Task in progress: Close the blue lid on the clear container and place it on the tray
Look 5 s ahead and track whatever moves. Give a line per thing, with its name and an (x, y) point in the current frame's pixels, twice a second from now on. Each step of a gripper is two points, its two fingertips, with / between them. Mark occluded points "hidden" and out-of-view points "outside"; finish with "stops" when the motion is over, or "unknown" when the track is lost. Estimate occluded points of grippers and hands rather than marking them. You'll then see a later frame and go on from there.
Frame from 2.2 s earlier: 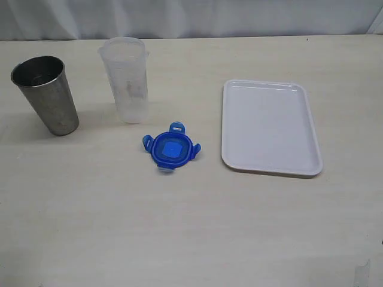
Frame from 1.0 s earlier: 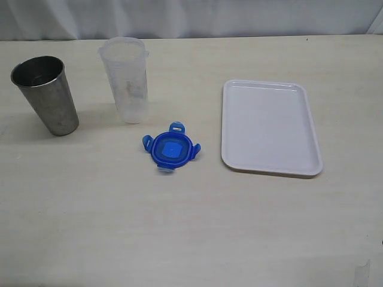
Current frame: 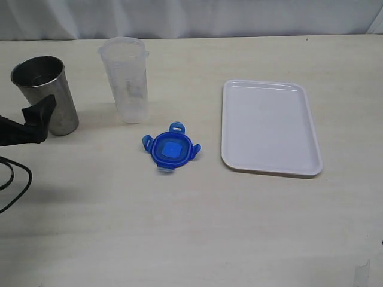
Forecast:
stainless steel cup: (47, 96) (47, 96) (47, 96) (47, 96) (47, 96) (47, 96) (47, 96) (47, 96) (50, 97) (59, 95) (60, 67)
robot's left gripper: outside/(51, 100) (12, 92)/(64, 101) (19, 86)/(69, 95) (24, 83)/(72, 92) (26, 79)/(74, 88) (26, 77)/(74, 86) (26, 76)/(74, 85) (26, 76)/(74, 85) (35, 78)/(72, 86) (49, 74)/(83, 84) (46, 46)/(81, 55)

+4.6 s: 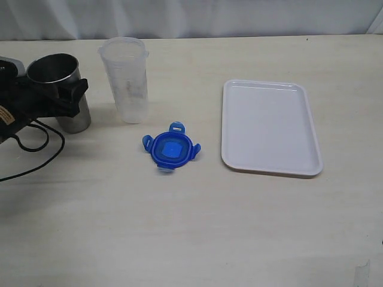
stainless steel cup: (60, 94) (59, 61) (63, 39) (73, 33) (83, 28) (87, 25) (86, 22) (85, 20) stops
robot's left gripper: (49, 72)/(84, 81) (45, 34)/(80, 43) (54, 8)/(87, 17) outside/(94, 3) outside/(116, 15) outside/(115, 19) outside/(114, 22) outside/(113, 24) outside/(111, 26) stops

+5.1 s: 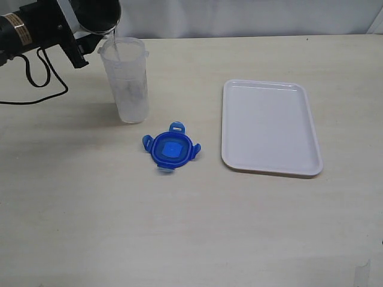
stainless steel cup: (84, 18) (84, 18) (79, 20) (71, 25) (68, 38) (75, 40) (81, 43) stops
robot's left gripper: outside/(109, 26) outside/(108, 27) outside/(112, 25) outside/(94, 12) (56, 18)/(90, 23) (63, 12)/(95, 16) (70, 23)/(101, 30) (69, 25)/(100, 31) (68, 39)/(102, 45) (59, 42)/(95, 47) (21, 30)/(66, 34)

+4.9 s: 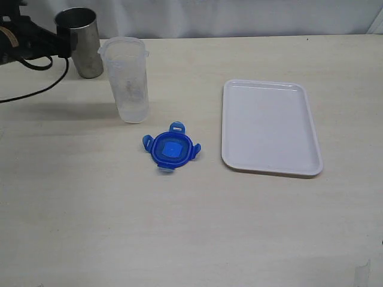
robot's left gripper: (33, 32)/(75, 37) outside/(4, 34) (36, 121)/(43, 120) (92, 138)/(97, 138) (119, 148)/(123, 148) (123, 151)/(139, 153) (129, 143)/(148, 149) (139, 149)/(157, 152) (143, 140)/(161, 144) (146, 136)/(164, 139) (155, 142)/(159, 143)

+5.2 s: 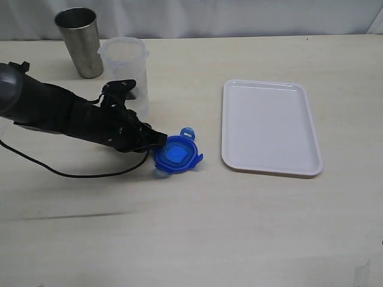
blue lid: (176, 154) (162, 151) (112, 167) (121, 173) stops
robot's left gripper: (156, 143)/(160, 144) (143, 140)/(147, 141) (91, 161)/(95, 161) (91, 165)/(111, 168) (86, 155)/(106, 159) (20, 124)/(32, 127) (70, 117)/(79, 114) (42, 134)/(65, 140) (80, 148)/(97, 155) (90, 153)/(106, 162) (91, 166)/(107, 174)

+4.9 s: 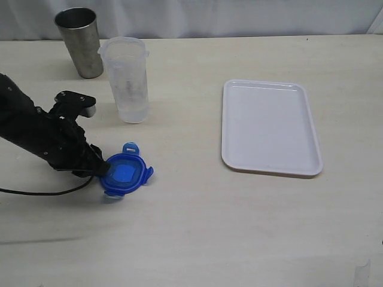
blue lid: (123, 173) (126, 172) (127, 175) (126, 181) (121, 186) (112, 171) (66, 127) (24, 76) (60, 0) (90, 0) (98, 1)
robot's left gripper: (91, 166)/(107, 173) (93, 162)/(109, 168) (100, 166)/(106, 168) (101, 168)/(107, 170) (102, 172)/(103, 172) (101, 149)/(102, 150) (64, 93)/(66, 95) (4, 57)/(6, 59) outside outside outside

